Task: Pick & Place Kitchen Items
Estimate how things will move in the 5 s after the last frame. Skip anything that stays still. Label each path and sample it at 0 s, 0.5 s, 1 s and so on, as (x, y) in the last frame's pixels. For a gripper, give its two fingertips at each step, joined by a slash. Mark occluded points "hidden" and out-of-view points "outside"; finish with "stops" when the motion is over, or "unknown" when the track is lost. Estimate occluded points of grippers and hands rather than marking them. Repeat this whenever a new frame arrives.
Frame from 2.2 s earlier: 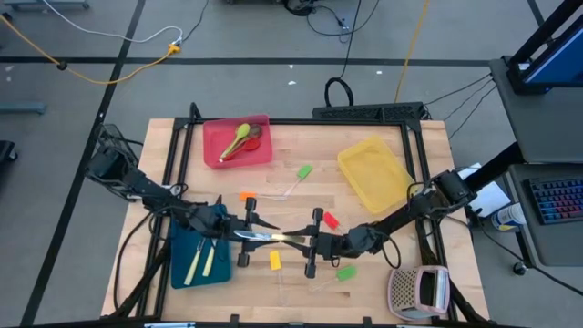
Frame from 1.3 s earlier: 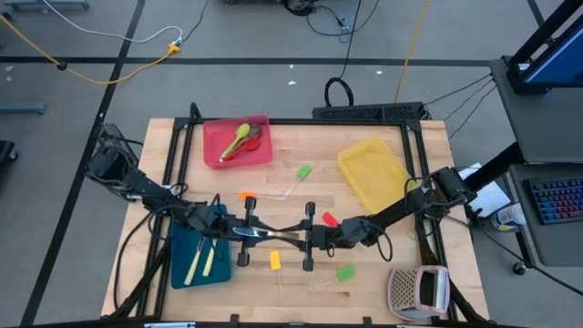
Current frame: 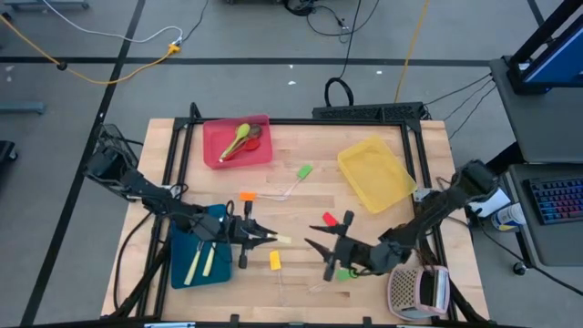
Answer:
knife with cream handle: (258, 236) (255, 232) (256, 229) (254, 232) (249, 243) (246, 250) hidden (195, 244) (204, 251) stops
robot's left gripper: (277, 235)/(277, 239) (274, 232)/(274, 236) (276, 225)/(276, 229) (274, 231)/(274, 235) (271, 239)/(271, 243) (267, 251)/(267, 256) (221, 238)/(222, 241) (189, 247)/(191, 250) (202, 253)/(204, 256) (201, 248)/(206, 254) (204, 247)/(209, 254)
robot's right gripper: (306, 238)/(310, 227) (308, 240)/(311, 230) (308, 241)/(311, 230) (308, 241)/(311, 229) (306, 234)/(310, 223) (302, 222)/(306, 212) stops

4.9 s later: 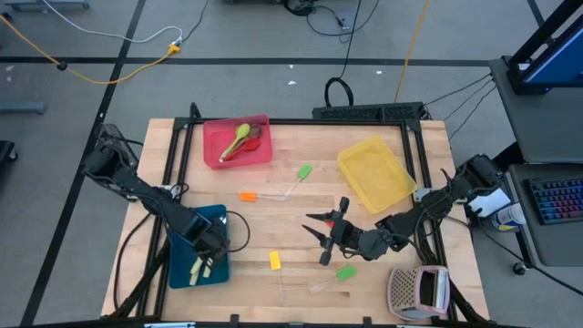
robot's left gripper: (202, 247)/(207, 254) (223, 254)/(226, 262) (241, 237)/(243, 247) (250, 238)/(253, 247) (252, 243)/(255, 252) (256, 237)/(260, 245) stops
robot's right gripper: (303, 224)/(307, 215) (303, 224)/(307, 215) (302, 217)/(306, 208) (301, 205)/(305, 196) (307, 217)/(313, 205) (335, 213)/(341, 204) (326, 222)/(334, 210) (330, 223)/(335, 216) (329, 220)/(330, 219) (345, 177)/(346, 176) (357, 166)/(358, 165)

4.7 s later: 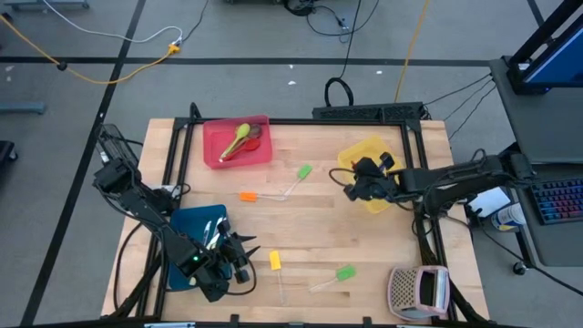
robot's right gripper: (353, 165)/(354, 164) (358, 170)/(360, 169) (358, 173)/(360, 172) (359, 174)/(361, 172) (356, 172)/(358, 171) (356, 172)/(358, 170) (356, 172)/(358, 171) (356, 172)/(358, 171) (356, 171)/(357, 170) (343, 165)/(344, 163) (327, 172)/(327, 170)

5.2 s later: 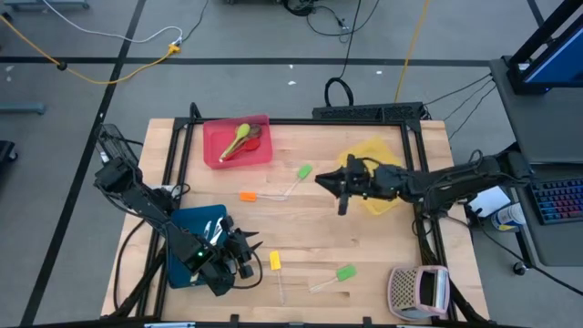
robot's left gripper: (260, 233)/(263, 242) (260, 233)/(263, 241) (261, 233)/(264, 242) (261, 233)/(264, 242) (261, 233)/(264, 242) (268, 226)/(272, 234) stops
robot's right gripper: (315, 178)/(316, 175) (299, 219)/(299, 216) (298, 224)/(298, 221) (296, 226)/(296, 222) (320, 263)/(318, 258) (340, 278)/(337, 266) (346, 272)/(344, 261) (347, 281)/(344, 270) (344, 278)/(342, 264) (351, 269)/(350, 264) (348, 269)/(348, 269)

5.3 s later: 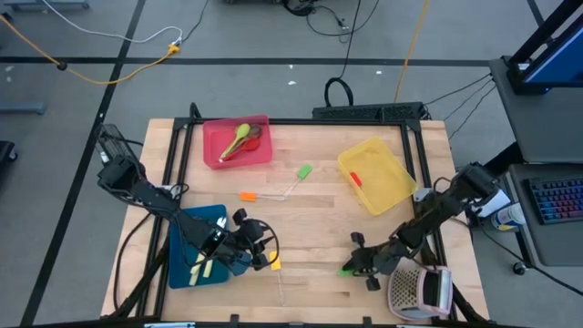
green silicone spatula: (332, 277) (344, 220) (357, 174) (366, 181) (366, 188) stops
robot's left gripper: (271, 228)/(275, 236) (271, 228)/(275, 236) (271, 228)/(275, 236) (271, 228)/(275, 236) (271, 228)/(275, 236) (272, 228)/(275, 236) (272, 228)/(275, 236) (273, 243)/(273, 253) (289, 253)/(287, 262) (296, 250)/(292, 260) (281, 252)/(275, 261)
robot's right gripper: (344, 270)/(344, 270) (343, 240)/(343, 240) (366, 174)/(366, 174) (379, 184)/(379, 184) (375, 192)/(376, 190) (363, 192)/(367, 186) (351, 189)/(354, 180) (347, 232)/(345, 222) (340, 251)/(338, 242) stops

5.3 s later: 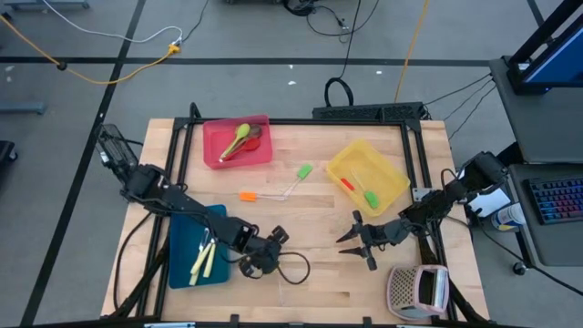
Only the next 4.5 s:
yellow silicone spatula: (278, 276) (282, 275) (286, 273) (294, 269) (304, 263) (310, 260) (312, 260) stops
robot's left gripper: (281, 254)/(274, 261) (276, 255)/(268, 261) (274, 254)/(270, 258) (277, 258)/(277, 258) (295, 251)/(295, 251) (299, 251)/(298, 254) (293, 246)/(290, 262) (293, 249)/(290, 261) (293, 252)/(292, 253) (298, 252)/(298, 252)

